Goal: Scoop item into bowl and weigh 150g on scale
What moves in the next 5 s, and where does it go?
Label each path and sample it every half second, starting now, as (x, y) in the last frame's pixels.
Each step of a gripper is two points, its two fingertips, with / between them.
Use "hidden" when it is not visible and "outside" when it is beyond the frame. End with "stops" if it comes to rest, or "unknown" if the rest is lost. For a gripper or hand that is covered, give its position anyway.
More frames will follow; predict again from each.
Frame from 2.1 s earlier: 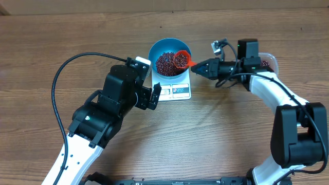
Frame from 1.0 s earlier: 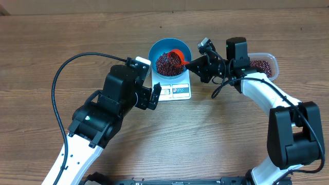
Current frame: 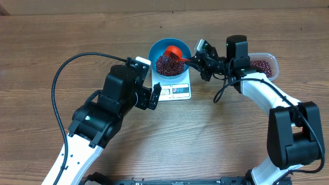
orange measuring scoop: (175, 53) (179, 46) (205, 49) (238, 55) (264, 61) (261, 64) (259, 62) (257, 65) (249, 66) (246, 68) (251, 71)
robot's right gripper: (186, 61)/(186, 61) (190, 52)/(190, 52) (192, 51)/(192, 51) (237, 52)/(237, 52) (270, 74)/(270, 74) (262, 77)/(262, 77) (259, 76)/(259, 76) (258, 78)/(258, 78) (248, 79)/(248, 79) (244, 81)/(244, 81) (253, 80)/(253, 80)

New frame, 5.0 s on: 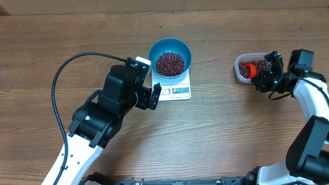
orange measuring scoop: (251, 71) (254, 68) (254, 63) (240, 57) (201, 51) (182, 51) (173, 53) (173, 53) (173, 53) (174, 53) (206, 47)
robot's right gripper: (253, 80)/(253, 80) (259, 77)/(259, 77) (259, 73)/(259, 73) (246, 67)/(246, 67) (207, 59)/(207, 59) (188, 61)/(188, 61) (183, 63)/(183, 63) (184, 62)/(184, 62) (184, 62)/(184, 62) (184, 62)/(184, 62) (207, 55)/(207, 55)

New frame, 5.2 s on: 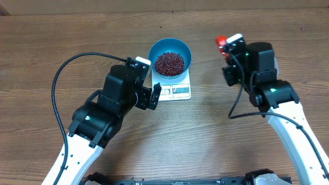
orange measuring scoop: (222, 44) (243, 55) (259, 63) (260, 63) (267, 64) (265, 65) (262, 66) (255, 69) (249, 69) stops
robot's right gripper: (229, 60)/(229, 60) (264, 72)/(264, 72) (259, 76)/(259, 76) (259, 76)/(259, 76) (266, 77)/(266, 77) (266, 77)/(266, 77) (260, 78)/(260, 78) (254, 78)/(254, 78) (248, 78)/(248, 78) (253, 77)/(253, 77) (254, 77)/(254, 77)

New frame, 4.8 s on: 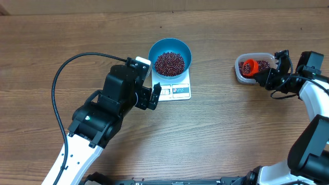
orange measuring scoop: (251, 68) (251, 69) (258, 68) (237, 66) (216, 65) (193, 60) (184, 53) (181, 53) (181, 53) (181, 52) (179, 50)
robot's right gripper: (254, 76)/(254, 76) (256, 77)/(256, 77) (261, 76)/(261, 76) (260, 70)/(260, 70) (237, 72)/(237, 72) (202, 68)/(202, 68) (191, 63)/(191, 63) (187, 63)/(187, 63) (189, 63)/(189, 63) (188, 63)/(188, 63) (187, 61)/(187, 61)

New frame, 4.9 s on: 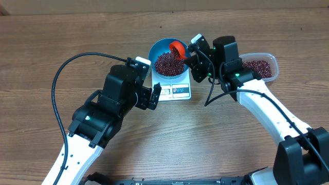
orange measuring scoop: (178, 50) (180, 47) (180, 46) (180, 45) (180, 44) (180, 44) (180, 45) (180, 45) (179, 46) (179, 46) (195, 41)
robot's right gripper: (186, 61)/(186, 61) (188, 59)/(188, 59) (189, 57)/(189, 57) (189, 57)/(189, 57) (189, 56)/(189, 56) (189, 56)/(189, 56) (189, 56)/(189, 56) (189, 57)/(189, 57) (189, 56)/(189, 56) (189, 56)/(189, 56) (197, 54)/(197, 54)

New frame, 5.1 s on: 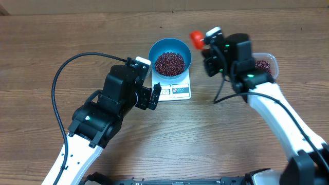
orange measuring scoop: (198, 41) (249, 54) (251, 64) (249, 65) (246, 67) (252, 63) (251, 62) (248, 62) (248, 64) (249, 67) (250, 70)
robot's right gripper: (205, 53)/(205, 53) (250, 67)/(250, 67) (251, 75)/(251, 75) (249, 76)/(249, 76) (248, 78)/(248, 78) (253, 74)/(253, 74) (250, 75)/(250, 75) (248, 73)/(248, 73) (249, 74)/(249, 74) (258, 74)/(258, 74) (253, 79)/(253, 79)

